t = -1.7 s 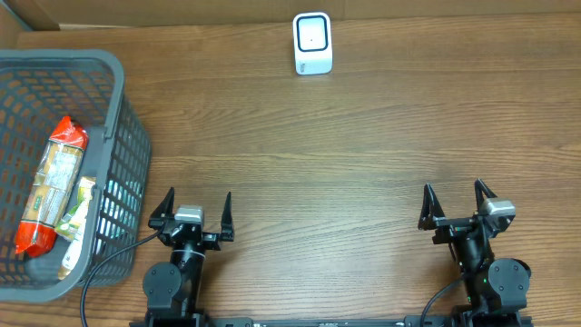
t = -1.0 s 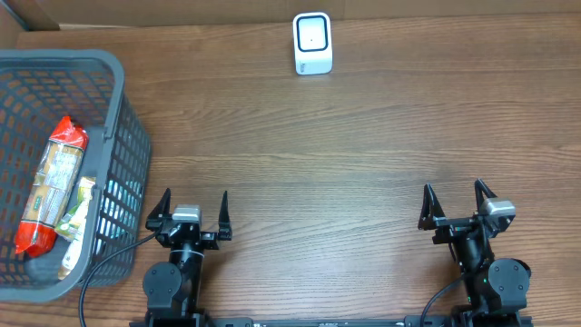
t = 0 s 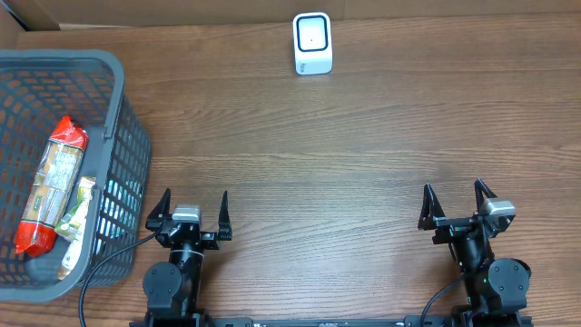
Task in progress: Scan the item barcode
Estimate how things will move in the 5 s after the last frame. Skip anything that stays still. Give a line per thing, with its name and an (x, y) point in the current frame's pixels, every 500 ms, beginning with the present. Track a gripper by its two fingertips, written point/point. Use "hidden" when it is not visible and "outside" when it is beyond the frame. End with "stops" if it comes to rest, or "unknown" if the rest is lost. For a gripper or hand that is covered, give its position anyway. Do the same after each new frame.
robot's left gripper: (170, 194)/(219, 195) (169, 194)/(219, 195) (181, 191)/(229, 197) (178, 179)/(229, 188) (189, 142)/(240, 155) (153, 102)/(214, 110) (125, 79)/(194, 89) outside/(41, 90) (5, 167)/(45, 120) (38, 194)/(71, 154) (64, 202)/(93, 173)

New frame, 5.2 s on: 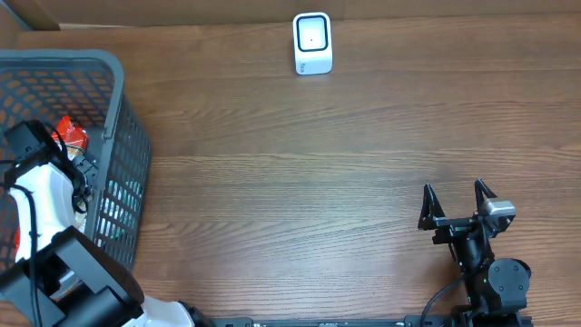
green snack pouch: (76, 209) (76, 209) (68, 196) (48, 165) (67, 84) (188, 102) (283, 148) (294, 177) stops
robot's left gripper: (66, 206)/(96, 179) (86, 200)/(91, 196) (75, 189)/(76, 188) (56, 150)/(56, 150) (56, 55)/(56, 55) (249, 79)/(249, 79) (308, 160)/(308, 160) (300, 160)/(319, 164) (276, 77)/(305, 81) (66, 81)/(118, 63) outside/(4, 137)

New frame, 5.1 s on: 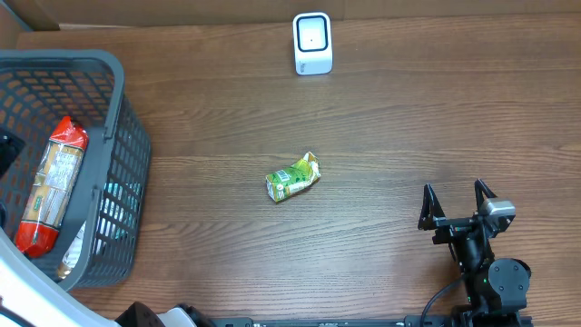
orange-ended pasta packet: (52, 186) (52, 186) (52, 186) (52, 186) (52, 186) (52, 186) (54, 183) (47, 164) (22, 89) (93, 82) (192, 131)
white tube with gold cap: (87, 240) (87, 240) (87, 240) (87, 240) (87, 240) (87, 240) (87, 240) (87, 235) (84, 213) stops
teal wipes packet: (119, 200) (119, 200) (119, 200) (119, 200) (119, 200) (119, 200) (119, 200) (118, 197) (115, 183) stops
grey plastic basket: (71, 174) (71, 174) (71, 174) (71, 174) (71, 174) (71, 174) (71, 174) (71, 170) (70, 148) stops
robot's left gripper: outside outside outside/(27, 141) (3, 169)/(57, 155) (14, 167)/(67, 165) (35, 176)/(81, 177) (59, 181)/(61, 181) (59, 166)/(62, 166) (9, 70)/(13, 70) (62, 65)/(66, 64) (218, 122)/(220, 122)

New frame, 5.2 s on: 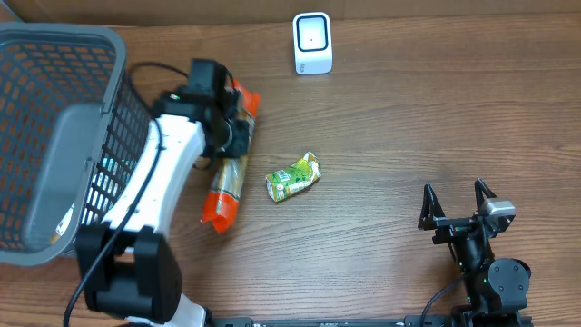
orange-ended pasta packet: (231, 155) (252, 168) stops
white tube with gold cap: (83, 208) (83, 208) (83, 208) (83, 208) (83, 208) (83, 208) (83, 208) (83, 208) (80, 205) (63, 150) (46, 95)
teal wipes packet: (114, 181) (114, 181) (114, 181) (114, 181) (114, 181) (114, 181) (114, 181) (109, 176) (103, 171) stops
robot's left gripper: (235, 150)/(238, 150) (242, 157)/(257, 155) (202, 75)/(232, 73) (16, 133)/(51, 108) (28, 190)/(55, 167) (52, 210)/(94, 194) (61, 205)/(93, 199) (68, 208)/(100, 205) (92, 213)/(93, 212) (67, 186)/(69, 186) (42, 109)/(44, 108)

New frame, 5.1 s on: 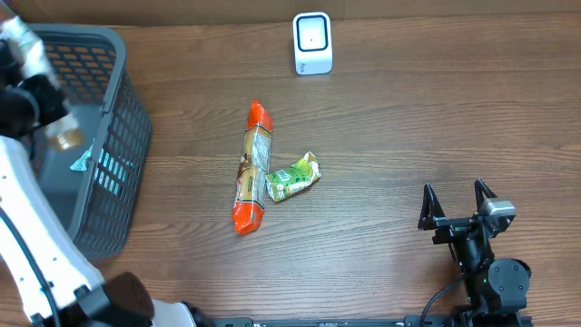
white tube with gold cap: (43, 84) (194, 77) (312, 108) (349, 141) (354, 158) stops
robot's left gripper: (58, 92)/(59, 91) (194, 78)/(196, 78) (323, 130)/(324, 130) (348, 162)/(355, 162) (335, 142)/(376, 140) (223, 70)/(278, 63) (21, 136)/(66, 90) (4, 156)/(37, 111) (52, 180)/(81, 140) (81, 181)/(109, 144) (87, 184)/(112, 148)

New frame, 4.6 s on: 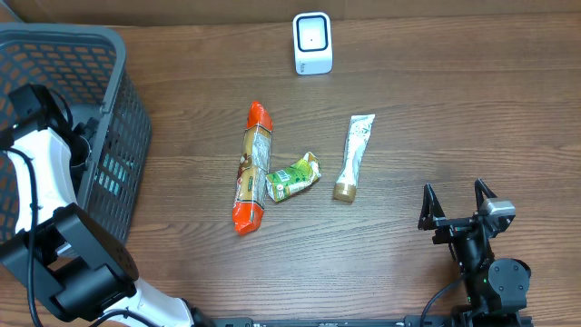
teal wipes packet: (99, 170) (99, 170) (102, 170) (103, 169) (96, 163) (89, 143) hidden (84, 135) stops
robot's left gripper: (81, 181)/(108, 145) (89, 186)/(113, 149) (96, 193)/(119, 157) (105, 178)/(110, 170) (105, 178)/(106, 178) (58, 127)/(58, 127) (160, 104)/(160, 104) (190, 106)/(222, 97) outside (12, 87)/(48, 47) (43, 112)/(72, 81)

